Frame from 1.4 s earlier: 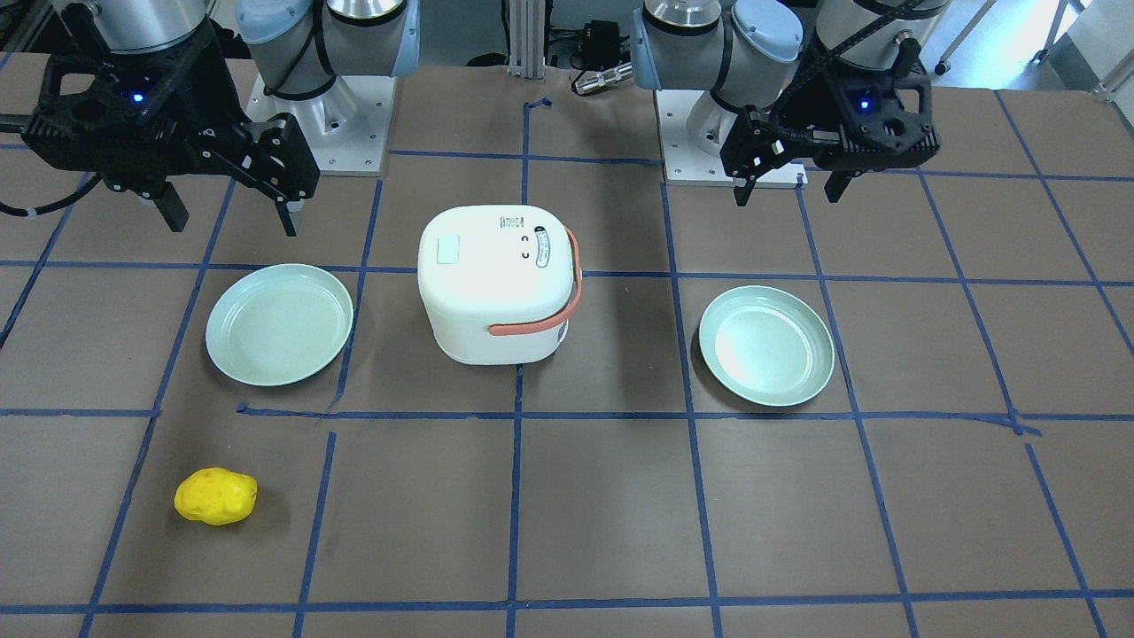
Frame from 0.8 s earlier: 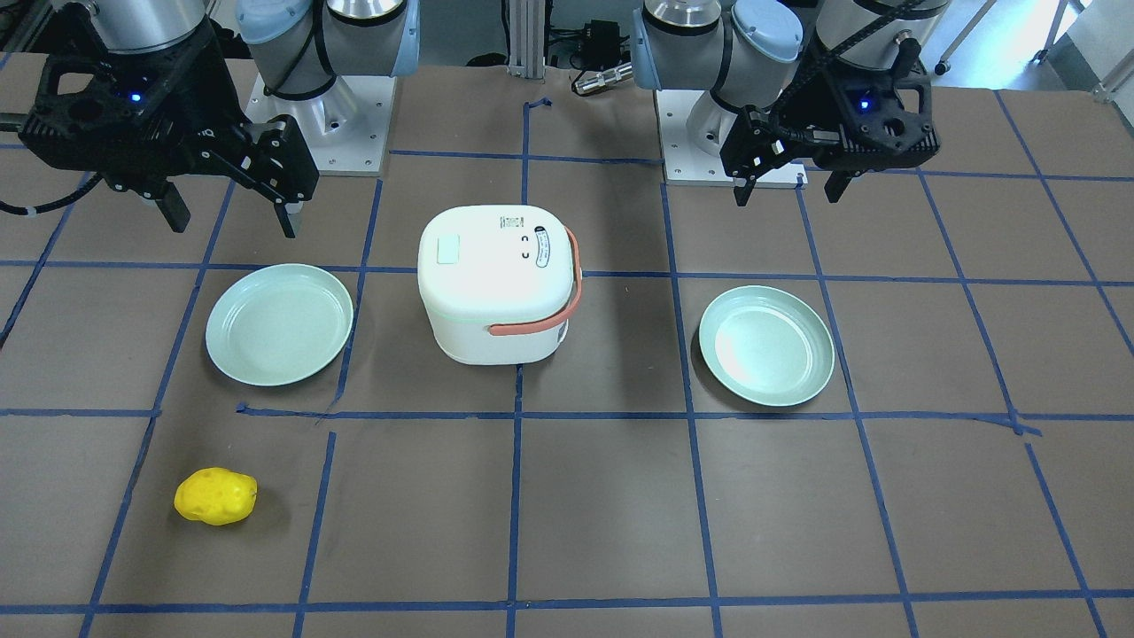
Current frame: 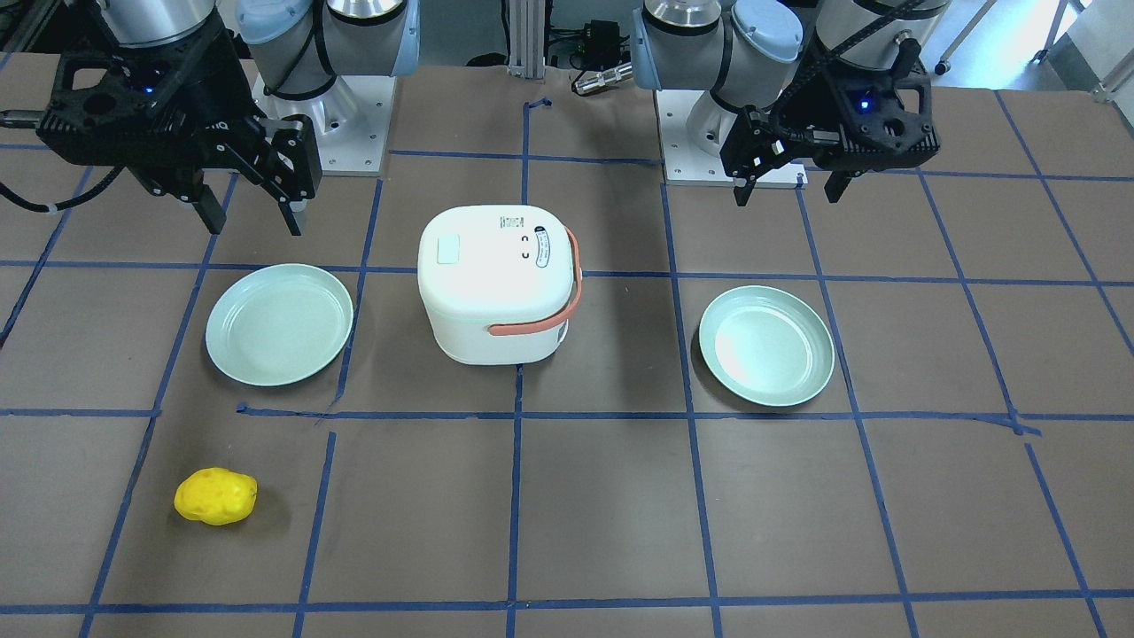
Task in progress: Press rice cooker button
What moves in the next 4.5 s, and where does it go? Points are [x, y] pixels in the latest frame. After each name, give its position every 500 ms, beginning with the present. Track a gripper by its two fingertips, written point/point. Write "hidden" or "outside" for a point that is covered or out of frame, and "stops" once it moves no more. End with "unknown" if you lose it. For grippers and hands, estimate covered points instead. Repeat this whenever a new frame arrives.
robot's right gripper: [303, 227]/[215, 225] [335, 224]/[330, 224] [417, 214]/[417, 214] [438, 230]/[438, 230] [447, 240]/[447, 240] [449, 246]/[449, 246] [447, 249]/[445, 249] [448, 244]/[384, 242] [364, 238]/[273, 234] [267, 235]/[166, 230]

